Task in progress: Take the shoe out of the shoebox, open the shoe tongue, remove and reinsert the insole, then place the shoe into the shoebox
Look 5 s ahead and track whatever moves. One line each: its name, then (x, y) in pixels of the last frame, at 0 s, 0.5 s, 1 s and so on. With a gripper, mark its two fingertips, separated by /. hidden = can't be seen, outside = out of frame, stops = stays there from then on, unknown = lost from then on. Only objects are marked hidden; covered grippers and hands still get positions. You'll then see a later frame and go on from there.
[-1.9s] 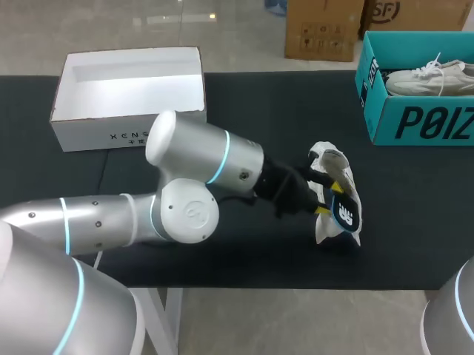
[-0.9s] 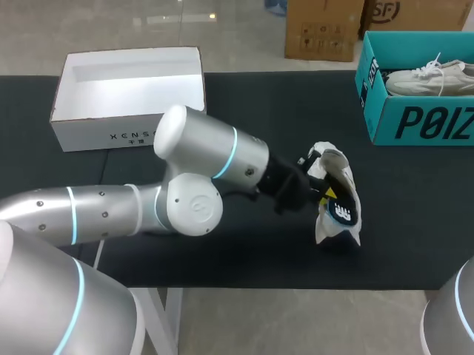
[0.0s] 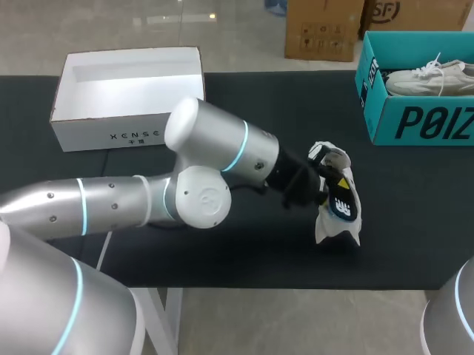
robot's left gripper: (346, 189)/(337, 201) (341, 198)/(339, 200) (340, 197)/(339, 198) (343, 187)/(342, 189) (354, 190)/(341, 209) (345, 186)/(328, 210) (339, 200)/(338, 201) (339, 192)/(339, 193) (346, 191)/(345, 191) (348, 212)/(346, 214) (348, 190)/(326, 215)

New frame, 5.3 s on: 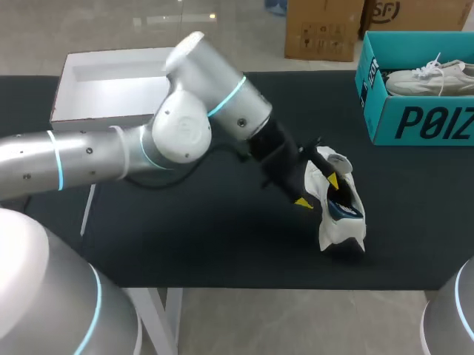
robot's left gripper: (337, 189)/(314, 207) (330, 211)/(329, 211) (329, 213)/(329, 213) (338, 219)/(338, 219) (336, 216)/(336, 216) (336, 213)/(336, 213) (340, 216)/(340, 216) (342, 219)/(342, 219) (348, 227)/(348, 227) (339, 216)/(339, 216) (346, 233)/(346, 233)

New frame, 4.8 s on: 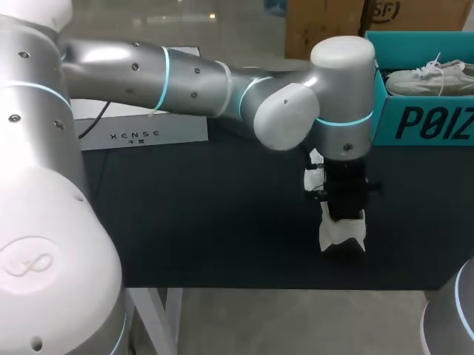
robot's left gripper: (344, 227)/(344, 227) (347, 227)/(347, 227) (344, 221)/(344, 221) (345, 223)/(345, 223) (331, 188)/(331, 188) (344, 192)/(344, 192) (342, 193)/(342, 193) (349, 195)/(326, 197) (357, 193)/(319, 197) (349, 166)/(310, 171) (329, 152)/(311, 154)

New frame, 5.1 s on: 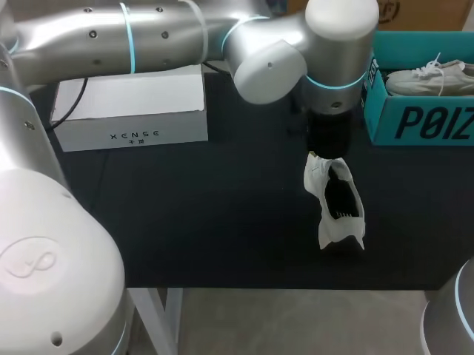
robot's left gripper: (327, 152)/(315, 153) (335, 175)/(335, 175) (344, 174)/(344, 174) (322, 167)/(322, 167) (316, 169)/(316, 169) (323, 161)/(323, 161) (335, 175)/(335, 175) (335, 171)/(335, 171) (343, 172)/(343, 172) (336, 171)/(336, 171) (331, 164)/(331, 164)

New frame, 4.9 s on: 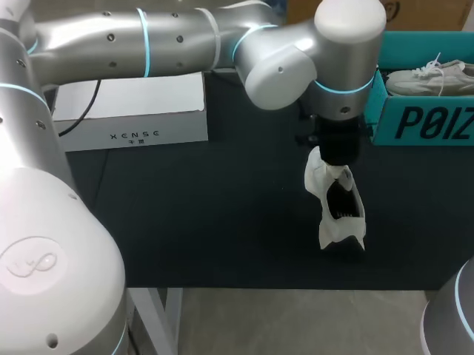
robot's left gripper: (330, 162)/(330, 162) (333, 163)/(333, 163) (338, 168)/(338, 168) (339, 172)/(339, 172) (346, 187)/(341, 190) (350, 179)/(317, 196) (341, 183)/(306, 202) (319, 201)/(296, 228) (331, 203)/(323, 241) (337, 208)/(335, 246) (352, 210)/(354, 245)

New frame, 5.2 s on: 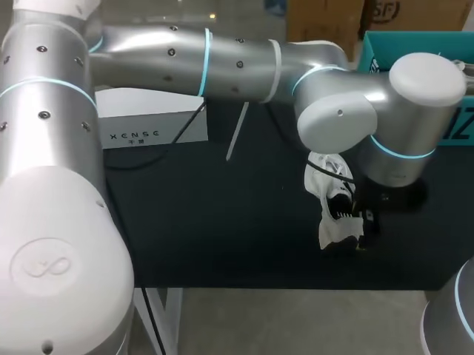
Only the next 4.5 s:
white sneaker with black logo: (335, 199) (335, 199) (335, 199) (335, 199) (337, 192) (341, 181) (334, 165) (298, 155) (276, 146) (270, 143)
black and blue insole: (335, 200) (335, 200) (335, 200) (335, 200) (338, 193) (342, 182) hidden hidden hidden hidden
robot's left gripper: (357, 213)/(361, 247) (354, 218)/(361, 253) (347, 220)/(354, 255) (342, 221)/(349, 255) (344, 229)/(347, 245) (348, 232)/(348, 236) (321, 211)/(319, 214) (245, 202)/(241, 204) (213, 181)/(208, 183) (211, 181)/(207, 183)

